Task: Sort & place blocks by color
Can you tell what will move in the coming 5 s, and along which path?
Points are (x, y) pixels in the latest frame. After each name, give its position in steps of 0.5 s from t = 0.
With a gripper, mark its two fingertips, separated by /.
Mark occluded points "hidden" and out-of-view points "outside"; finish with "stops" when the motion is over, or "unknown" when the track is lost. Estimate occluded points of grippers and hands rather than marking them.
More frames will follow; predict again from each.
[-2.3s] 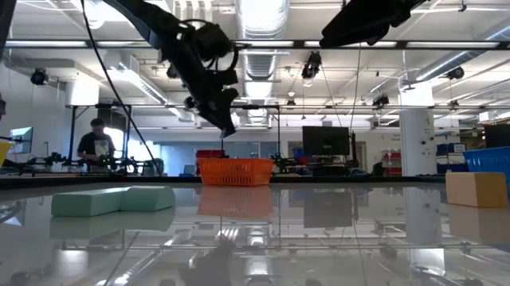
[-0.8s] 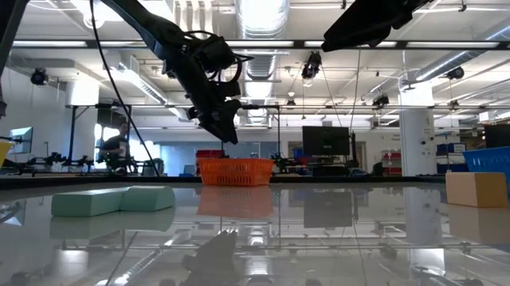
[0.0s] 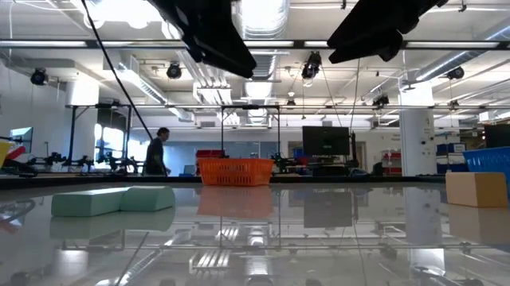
orange block: (477, 190) (477, 190) (477, 190) (477, 190) (477, 190) (477, 190) (477, 190) (478, 181) (490, 142) (507, 105) hidden
robot's left gripper: (248, 75)/(251, 68) (227, 37)/(225, 23) (206, 19)/outside (201, 15)/outside (200, 16)/outside (200, 17)/outside (200, 19)/outside stops
robot's right gripper: (332, 45)/(333, 57) (342, 18)/(342, 45) (483, 109)/(450, 113) (489, 136)/(453, 136) (496, 162)/(469, 159) outside/(462, 166) outside/(468, 192) (485, 199)/(456, 191) (497, 134)/(478, 134) outside outside

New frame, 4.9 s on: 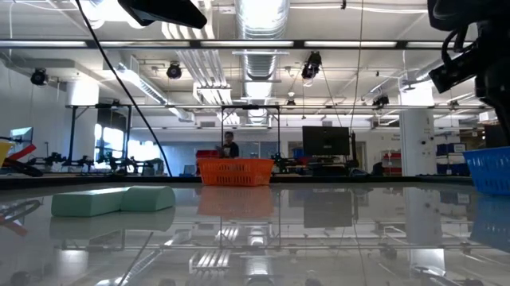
long green rectangular block: (92, 202) (92, 202) (92, 202) (92, 202) (108, 203) (119, 200) (124, 199) (125, 199) (101, 161) (61, 103) hidden
green half-round block: (147, 199) (147, 199) (147, 199) (147, 199) (167, 199) (171, 199) stops
robot's left gripper: (201, 20)/outside (190, 40)/(182, 14) (136, 123)/(123, 107) (104, 165)/(109, 156) (103, 188)/(117, 191) (106, 156)/(112, 158) (134, 172)/(132, 181) (129, 203)/(127, 214) (137, 186)/(138, 190) outside outside
robot's right gripper: outside (466, 117)/(464, 120) (401, 70)/(397, 80) (376, 43)/(369, 55) (375, 43)/(366, 53) (374, 42)/(365, 52) (374, 60)/(367, 71) (369, 56)/(361, 70) (367, 55)/(358, 69) (367, 56)/(358, 69) (365, 50)/(355, 64)

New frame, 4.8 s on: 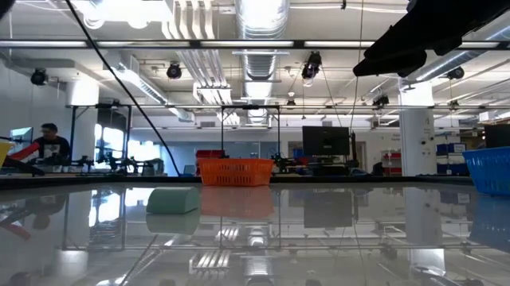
green half-round block: (173, 200) (173, 200) (173, 200) (173, 200) (173, 200) (173, 200) (174, 199) (218, 33) hidden hidden hidden
robot's left gripper: outside outside outside (86, 49)/outside (188, 161)/(164, 167) (195, 192)/(174, 202) (186, 203)/(177, 208) (228, 50)/(230, 33) outside outside outside
robot's right gripper: (367, 55)/(357, 69) (364, 48)/(355, 63) (364, 48)/(355, 63) (364, 47)/(354, 62) (364, 47)/(354, 62) (364, 47)/(354, 62) (361, 45)/(352, 60) (313, 10)/(306, 16) outside outside outside

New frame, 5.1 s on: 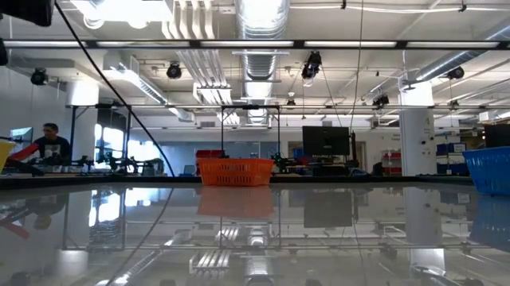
robot's left gripper: outside outside (68, 51)/(19, 13) (181, 52)/(179, 52) (152, 72)/(151, 72) (131, 73)/(131, 73) stops
robot's right gripper: outside outside outside (348, 21)/(352, 24) (377, 50)/(383, 50) (386, 55)/(389, 54) (394, 56)/(394, 55) (406, 60)/(399, 62) (427, 54)/(408, 66) stops

